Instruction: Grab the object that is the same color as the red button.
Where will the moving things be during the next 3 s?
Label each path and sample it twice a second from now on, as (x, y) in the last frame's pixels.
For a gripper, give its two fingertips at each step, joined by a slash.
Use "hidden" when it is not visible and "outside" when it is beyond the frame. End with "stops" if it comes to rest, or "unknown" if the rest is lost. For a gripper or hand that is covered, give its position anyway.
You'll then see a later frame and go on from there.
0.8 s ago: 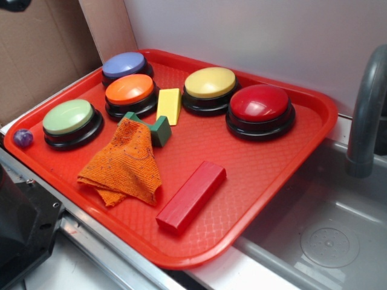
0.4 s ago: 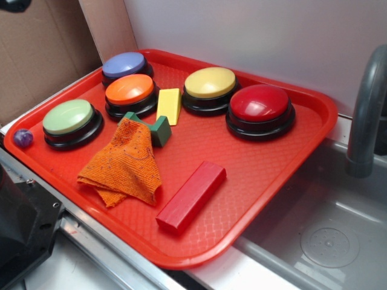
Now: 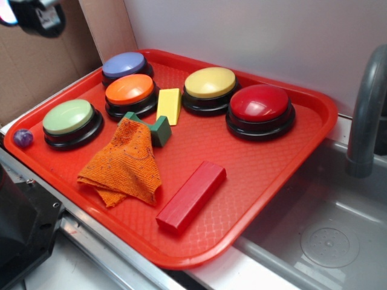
red rectangular block: (191, 198) (191, 198) (191, 198) (191, 198) (191, 198) (181, 185) (163, 164)
robot's right gripper: (16, 17)/(49, 24) (82, 71)/(126, 78) (133, 111)/(177, 120) (164, 146)/(210, 155) (180, 172)/(226, 186) (188, 177)/(232, 190) (181, 158)/(212, 167)

